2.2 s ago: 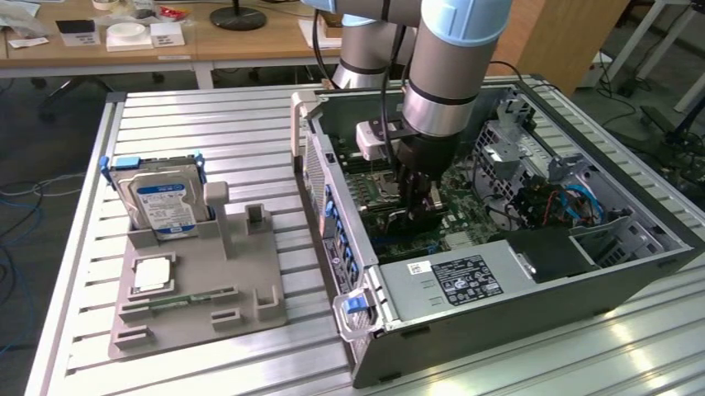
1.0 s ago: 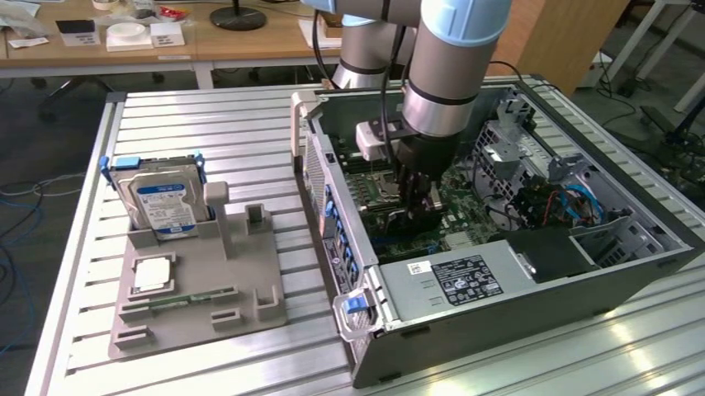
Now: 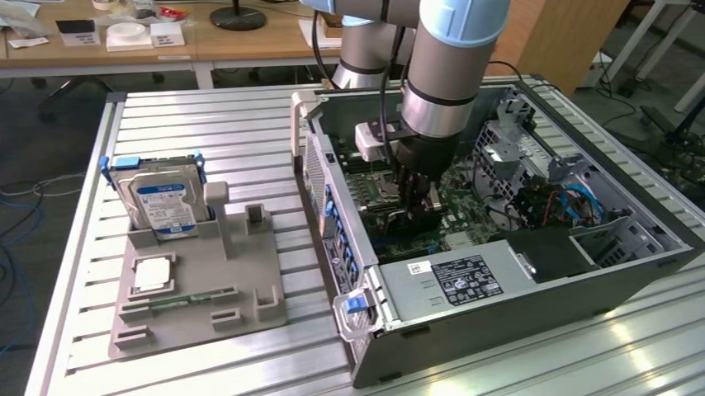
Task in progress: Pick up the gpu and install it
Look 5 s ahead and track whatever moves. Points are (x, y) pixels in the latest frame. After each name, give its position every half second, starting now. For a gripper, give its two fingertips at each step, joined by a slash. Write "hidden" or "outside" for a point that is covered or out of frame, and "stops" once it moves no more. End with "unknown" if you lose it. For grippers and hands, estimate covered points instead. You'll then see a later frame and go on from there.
gripper: (402, 215)/(406, 223) (402, 215)/(406, 223) (402, 215)/(406, 224) (401, 215)/(405, 224) (401, 215)/(405, 224) (400, 215)/(405, 224) (400, 212)/(407, 227) (400, 211)/(407, 227) (402, 205)/(409, 220) (404, 198)/(412, 213) (406, 192)/(414, 207)

